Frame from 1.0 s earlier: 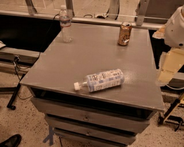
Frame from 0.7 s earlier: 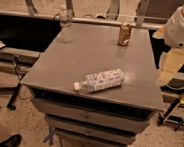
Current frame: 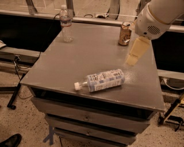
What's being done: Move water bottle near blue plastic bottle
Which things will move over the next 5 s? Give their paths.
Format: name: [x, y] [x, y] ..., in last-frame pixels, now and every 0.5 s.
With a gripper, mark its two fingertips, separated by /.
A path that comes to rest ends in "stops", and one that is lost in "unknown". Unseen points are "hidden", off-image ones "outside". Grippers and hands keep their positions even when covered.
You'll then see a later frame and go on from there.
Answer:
clear water bottle: [66, 25] [66, 25] [66, 25] [66, 25] [66, 25] [66, 25] [66, 25] [65, 24] [62, 24] [70, 19] [80, 19]
robot gripper: [127, 66]/[130, 28] [111, 59]/[117, 24] [103, 56]/[111, 22] [85, 52]/[96, 22] [66, 44]/[79, 20] [60, 40]/[71, 19] [55, 36]/[67, 18] [53, 31]/[62, 18] [54, 25]/[57, 20] [63, 20]/[66, 16] [72, 19]/[75, 15]

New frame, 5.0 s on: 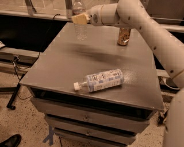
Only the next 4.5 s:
clear water bottle: [80, 19] [91, 26] [103, 35] [107, 43] [110, 49] [110, 51] [111, 52] [108, 52] [108, 52] [109, 52]
robot gripper: [72, 19]/[75, 15] [83, 25]/[86, 21] [96, 34]/[99, 29] [100, 42]/[103, 37] [103, 49]/[106, 42] [103, 52]/[106, 45] [102, 56]/[109, 45] [104, 65]/[121, 45] [107, 65]/[125, 44] [119, 65]/[136, 41]

